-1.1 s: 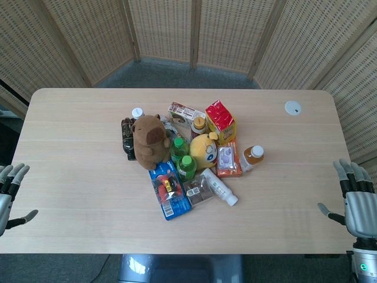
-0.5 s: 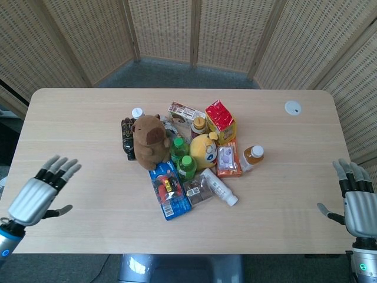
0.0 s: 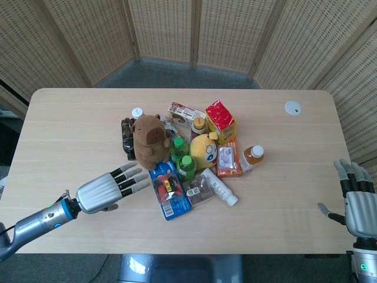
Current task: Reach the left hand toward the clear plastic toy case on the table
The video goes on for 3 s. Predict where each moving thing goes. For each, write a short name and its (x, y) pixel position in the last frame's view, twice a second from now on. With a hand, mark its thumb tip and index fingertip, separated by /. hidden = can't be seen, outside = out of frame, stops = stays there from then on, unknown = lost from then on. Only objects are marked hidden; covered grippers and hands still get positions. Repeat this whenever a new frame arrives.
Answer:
clear plastic case with red toy: (167, 187) (167, 187) (167, 187) hidden hidden (176, 170) (174, 159)
left robot hand: (117, 206)/(150, 183) (143, 201)/(173, 188) (158, 200)/(187, 190) (165, 199)/(187, 194) (166, 194)/(188, 188) (166, 181)/(189, 173) (164, 172)/(187, 162)

